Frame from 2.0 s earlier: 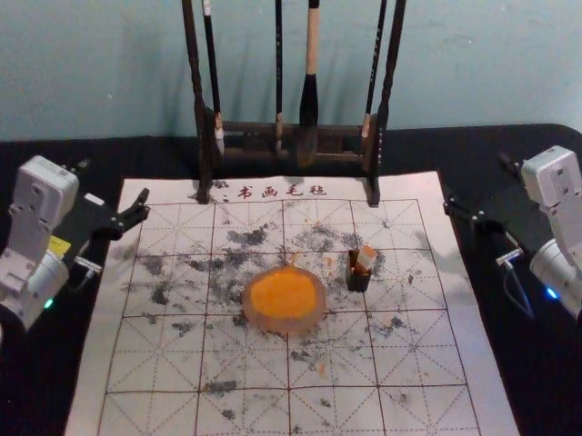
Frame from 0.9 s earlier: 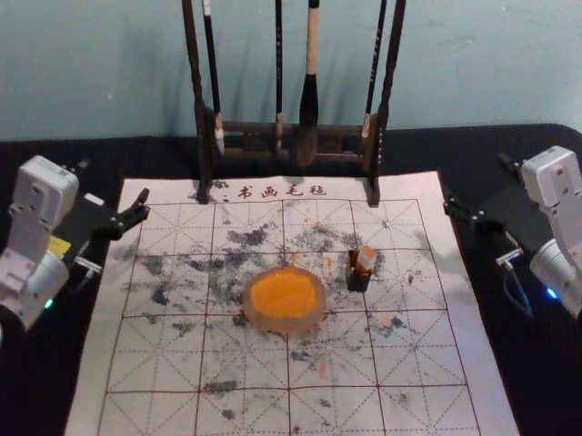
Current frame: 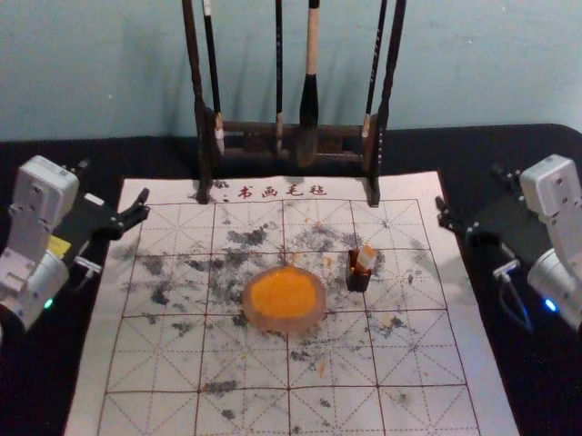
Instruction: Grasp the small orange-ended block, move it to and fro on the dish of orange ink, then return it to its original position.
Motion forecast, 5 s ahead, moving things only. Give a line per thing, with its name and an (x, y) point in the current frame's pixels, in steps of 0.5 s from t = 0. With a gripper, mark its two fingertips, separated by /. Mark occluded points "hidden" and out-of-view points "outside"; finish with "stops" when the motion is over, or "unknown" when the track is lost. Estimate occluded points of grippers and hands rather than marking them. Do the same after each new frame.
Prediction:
small orange-ended block: (363, 264) (363, 264) (363, 264) (363, 264) (363, 264) (363, 264) (363, 264) (363, 259) (363, 251) (364, 243) (330, 247)
robot's right gripper: (439, 199)/(491, 169) (406, 267)/(454, 233) (364, 282)/(409, 246) (343, 264)/(387, 231) (335, 266)/(378, 233) (334, 266)/(377, 233) (339, 262)/(371, 237) (350, 254)/(362, 245) (355, 252)/(360, 248) (357, 228)/(363, 224) (324, 198)/(329, 193)

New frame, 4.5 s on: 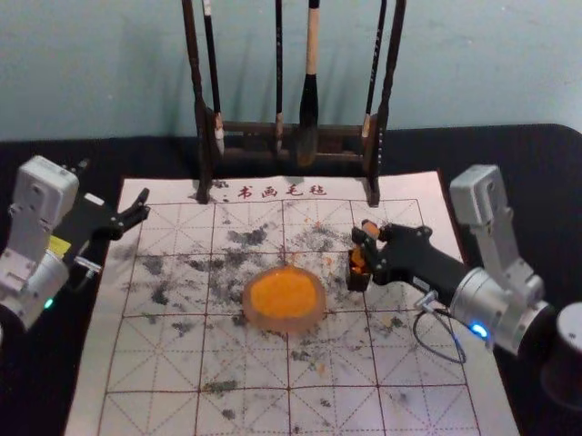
small orange-ended block: (364, 243) (330, 247) (297, 252) (285, 256) (286, 260) (288, 262) (291, 263) (293, 269) (289, 279) (277, 283) (281, 275)
robot's right gripper: (357, 228)/(363, 224) (324, 198)/(329, 193) (277, 228)/(281, 223) (272, 249)/(275, 243) (273, 250)/(276, 244) (275, 248)/(279, 242) (279, 249)/(283, 244) (282, 256)/(286, 250) (277, 269)/(281, 263) (260, 275)/(264, 269) (254, 263)/(257, 258)

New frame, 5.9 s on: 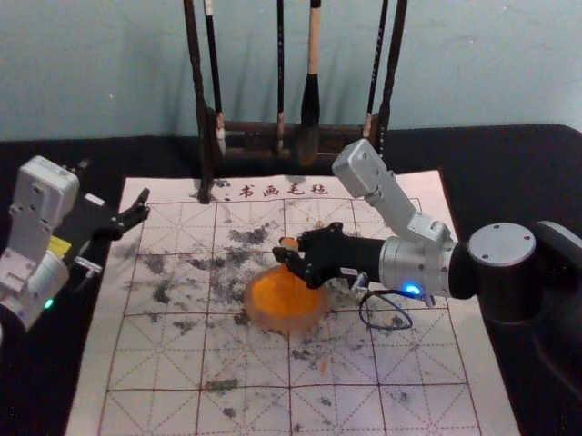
small orange-ended block: (288, 261) (296, 266) (303, 272) (290, 277) (276, 282) (272, 276) (279, 265) (291, 265) (299, 275) (290, 286) (275, 286)
robot's right gripper: (277, 249)/(281, 244) (288, 254)/(292, 249) (293, 260)/(297, 255) (283, 272)/(287, 267) (263, 276)/(266, 270) (255, 263)/(258, 257) (267, 249)/(271, 243) (283, 250)/(287, 245) (292, 261)/(296, 256) (281, 276)/(285, 270) (260, 276)/(264, 270)

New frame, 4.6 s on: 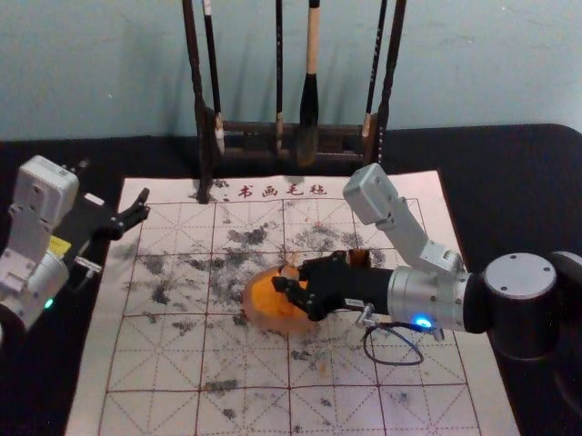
small orange-ended block: (287, 288) (272, 285) (275, 271) (285, 263) (289, 259) (309, 234) (347, 231) (368, 244) (368, 248) (365, 250) (360, 254)
robot's right gripper: (276, 277)/(280, 271) (259, 274)/(263, 268) (259, 257)/(262, 251) (274, 249)/(278, 244) (280, 251)/(284, 246) (292, 212)/(296, 206) (342, 212)/(347, 207) (362, 229)/(368, 224) (360, 233)/(366, 229) (356, 235)/(361, 231) (350, 239)/(355, 235)

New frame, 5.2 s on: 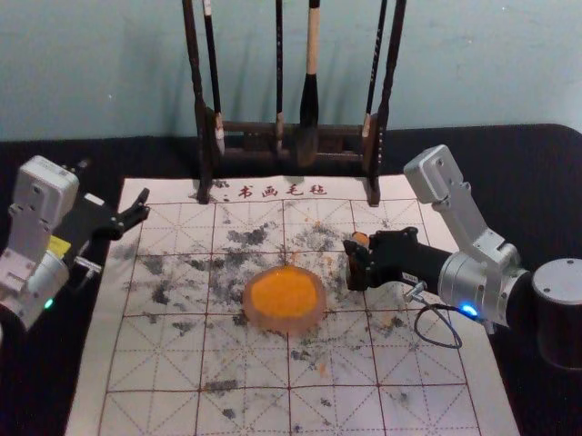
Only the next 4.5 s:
robot's right gripper: (349, 241)/(354, 236) (349, 244)/(354, 239) (349, 244)/(354, 239) (338, 250)/(361, 230) (330, 258)/(370, 224) (327, 224)/(370, 188) (382, 192)/(434, 163) (390, 214)/(441, 187) stops

